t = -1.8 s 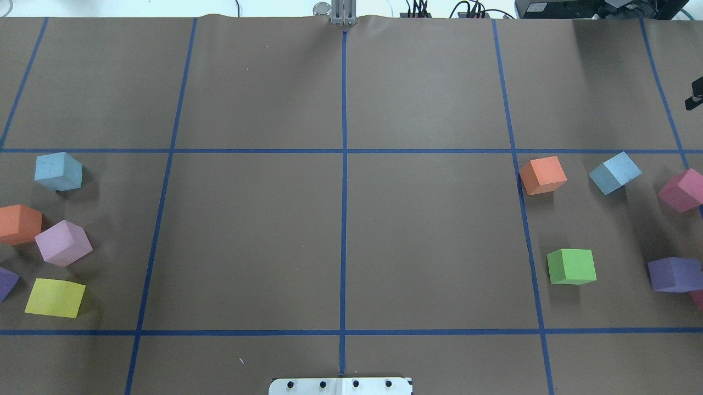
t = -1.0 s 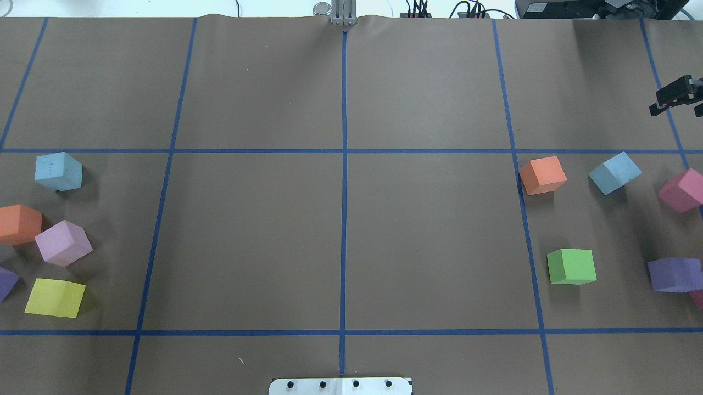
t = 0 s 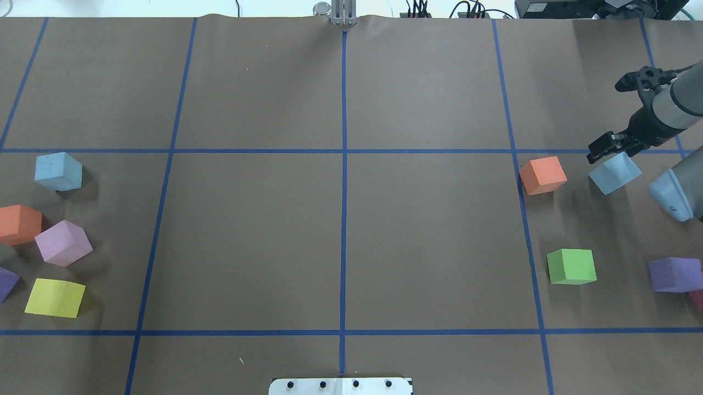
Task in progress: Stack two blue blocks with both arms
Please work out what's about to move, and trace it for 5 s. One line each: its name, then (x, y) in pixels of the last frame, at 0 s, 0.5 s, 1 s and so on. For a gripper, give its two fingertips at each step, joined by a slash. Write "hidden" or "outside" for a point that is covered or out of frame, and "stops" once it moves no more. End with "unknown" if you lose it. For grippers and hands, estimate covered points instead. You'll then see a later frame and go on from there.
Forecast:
light blue block: (615, 173) (615, 173) (615, 173) (615, 173) (614, 174) (602, 160) (574, 123) (509, 134) (443, 148) (406, 187) (396, 202)
robot's left gripper: outside outside outside outside outside outside outside outside outside/(38, 122) (26, 143)/(67, 137) (42, 153)/(82, 146)
robot's right gripper: (590, 160)/(626, 153) (594, 161)/(629, 152) (602, 167)/(636, 154) (593, 175)/(626, 162) (596, 181)/(621, 170) (588, 172)/(609, 163) (553, 129)/(580, 122) (488, 125)/(517, 122) (424, 149)/(455, 149) (388, 186)/(419, 187) (379, 200)/(410, 201)

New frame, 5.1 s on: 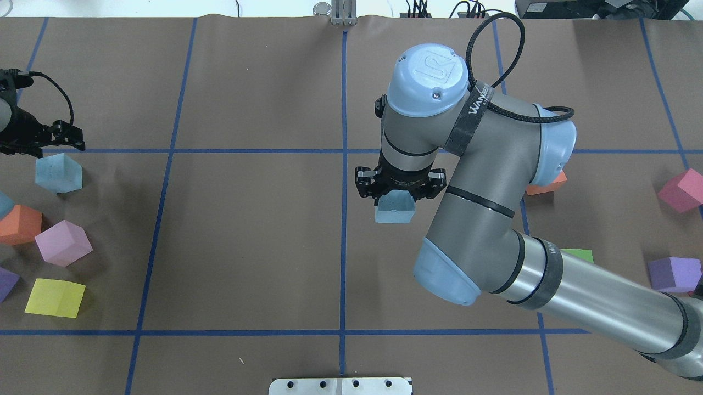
light blue block: (394, 204) (391, 210) (386, 217) (370, 208) (361, 201) (356, 197) (353, 195) stops
light blue block: (58, 171) (58, 171) (58, 171) (58, 171) (58, 171) (58, 171) (58, 171) (58, 171) (59, 172) (64, 172) (121, 144)
robot's left gripper: (42, 153)/(82, 146) (39, 154)/(79, 147) (32, 158)/(73, 151) (24, 163)/(66, 156) (30, 166)/(71, 161) (35, 170)/(76, 165) (36, 171)/(76, 165) (38, 171)/(77, 167) (46, 174)/(76, 170) (61, 172)/(86, 169) (103, 142)/(131, 136)
robot's right gripper: (378, 202)/(409, 202) (374, 209)/(404, 209) (371, 214)/(400, 214) (357, 207)/(384, 207) (346, 199)/(373, 199) (344, 197)/(370, 198) (339, 194)/(365, 195) (330, 191)/(370, 193) (325, 176)/(366, 180) (357, 153)/(400, 157) (451, 130)/(495, 130)

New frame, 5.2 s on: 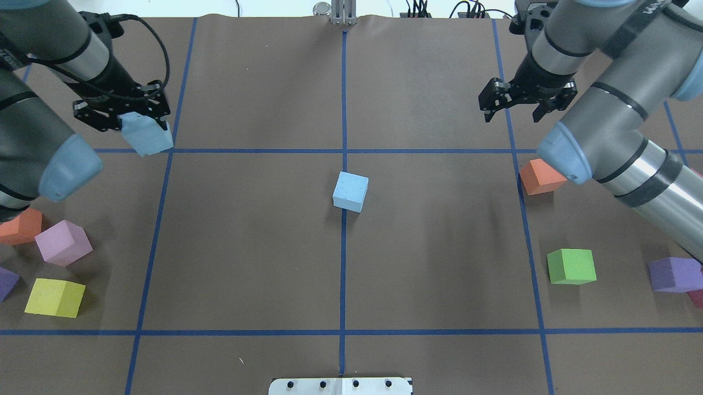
light blue block: (146, 132) (264, 153) (309, 166) (345, 178) (352, 178) stops
robot's left gripper: (137, 135)/(166, 128) (246, 156)/(273, 145) (310, 170)/(335, 159) (329, 181)/(353, 170) (337, 181)/(361, 170) (337, 181)/(360, 171) (324, 170)/(365, 155) (223, 98)/(274, 88) (39, 66)/(95, 66) outside outside
robot's right gripper: (490, 118)/(534, 118) (562, 101)/(605, 95) (595, 99)/(636, 91) (601, 103)/(642, 95) (602, 104)/(642, 96) (602, 104)/(642, 97) (602, 105)/(642, 97) (603, 106)/(644, 99) (623, 96)/(664, 93) (689, 94)/outside outside

